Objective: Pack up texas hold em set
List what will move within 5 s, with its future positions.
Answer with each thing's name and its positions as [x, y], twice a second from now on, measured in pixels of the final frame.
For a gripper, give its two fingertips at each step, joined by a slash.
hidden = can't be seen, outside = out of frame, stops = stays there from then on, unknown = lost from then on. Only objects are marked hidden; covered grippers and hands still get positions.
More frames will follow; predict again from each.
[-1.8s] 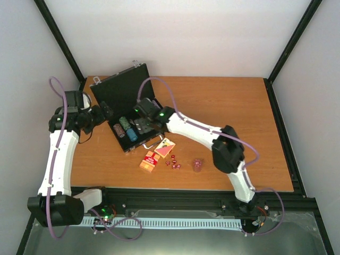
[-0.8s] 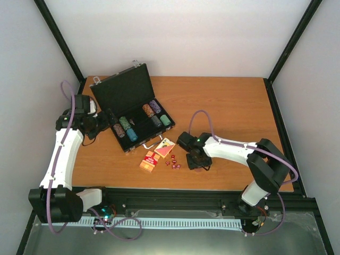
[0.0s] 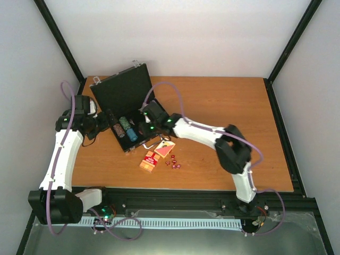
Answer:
robot's right gripper: [140, 129]/[146, 127] [122, 134]/[127, 131] [119, 137]/[125, 134] [116, 134]/[124, 130] [120, 138]/[136, 130] [154, 135]/[172, 132] [160, 141]/[177, 143] [159, 140]/[175, 145] [157, 139]/[173, 143] [157, 142]/[173, 148] [158, 146]/[174, 152]

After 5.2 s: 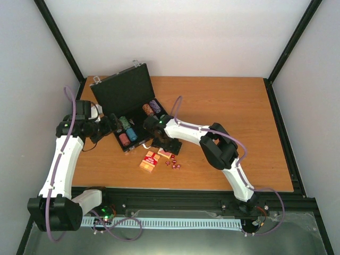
white and red card deck: [166, 151] [162, 143] [157, 136] [148, 128] [139, 121] [134, 116] [134, 115] [134, 113] [134, 113] [134, 113] [136, 117]
robot's left gripper: [106, 133]/[122, 124] [106, 133]/[122, 124] [104, 133]/[121, 124] [97, 130]/[115, 121] [94, 128]/[112, 119] [94, 130]/[113, 121] [95, 130]/[113, 121] [106, 123]/[121, 116] [119, 105]/[134, 103] [127, 100]/[141, 103] [139, 106]/[151, 110]
robot's right gripper: [160, 147]/[175, 153] [161, 145]/[172, 149] [150, 127]/[162, 132] [138, 114]/[147, 121] [128, 108]/[138, 114] [125, 108]/[139, 117] [127, 108]/[143, 115] [150, 97]/[169, 99] [186, 101]/[204, 103] [199, 102]/[216, 105] [204, 107]/[221, 111]

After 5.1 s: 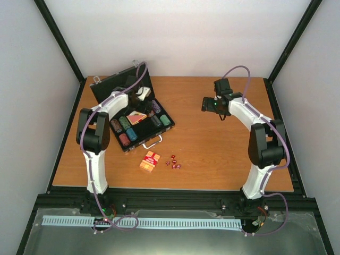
robot's left gripper: [139, 107]/[151, 111] [135, 104]/[151, 108] [127, 107]/[144, 105] [125, 113]/[142, 109] [125, 114]/[141, 111] [121, 109]/[139, 106] [122, 113]/[139, 111] [127, 115]/[143, 111] [125, 117]/[142, 114] [125, 115]/[143, 113] [131, 108]/[148, 104]
robot's right gripper: [204, 107]/[221, 111] [204, 108]/[221, 111] [202, 109]/[219, 113] [202, 110]/[219, 114] [202, 110]/[219, 114] [201, 111]/[218, 115] stops

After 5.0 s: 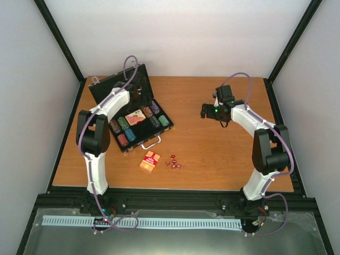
orange card box with red label: [150, 161] [150, 161] [150, 161] [150, 162] [149, 162] [149, 155] [146, 130] [142, 125] [141, 128] [140, 132] [141, 131]
robot's left gripper: [131, 107]/[149, 104] [140, 121]/[159, 123] [140, 150]/[157, 155] [144, 155]/[161, 160] [145, 158]/[157, 161] [150, 145]/[162, 150] [147, 122]/[157, 129] [143, 117]/[151, 125] [143, 118]/[151, 126] [139, 123]/[149, 133] [139, 117]/[151, 129]
robot's right gripper: [201, 113]/[218, 117] [199, 122]/[217, 122] [199, 127]/[217, 127] [199, 129]/[217, 129] stops

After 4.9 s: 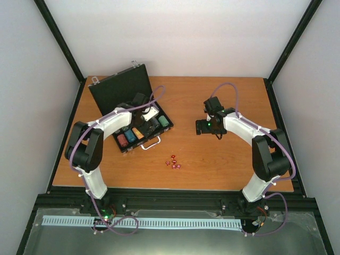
robot's left gripper: [138, 120]/[150, 132] [142, 110]/[153, 116] [150, 120]/[150, 120] [143, 118]/[143, 118] [141, 126]/[141, 126] [135, 120]/[147, 120] [158, 131]/[172, 139] [157, 160]/[165, 166] [162, 159]/[169, 166] [165, 161]/[168, 164] [164, 155]/[167, 157]
robot's right gripper: [198, 131]/[216, 131] [198, 131]/[216, 131] [198, 131]/[216, 132] [198, 132]/[216, 132] [198, 132]/[216, 132] [198, 133]/[216, 134] [199, 135]/[217, 135] [199, 136]/[217, 136] stops

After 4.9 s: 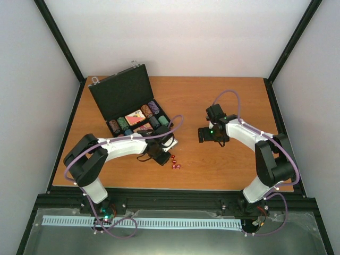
robot's left gripper: [165, 159]/[167, 161] [149, 118]/[151, 118] [145, 123]/[148, 123] [143, 123]/[146, 124] [143, 122]/[145, 122] [140, 120]/[149, 120] [142, 121]/[157, 122] [162, 150]/[171, 155] [171, 150]/[179, 154] [170, 153]/[177, 157] [172, 156]/[176, 158]

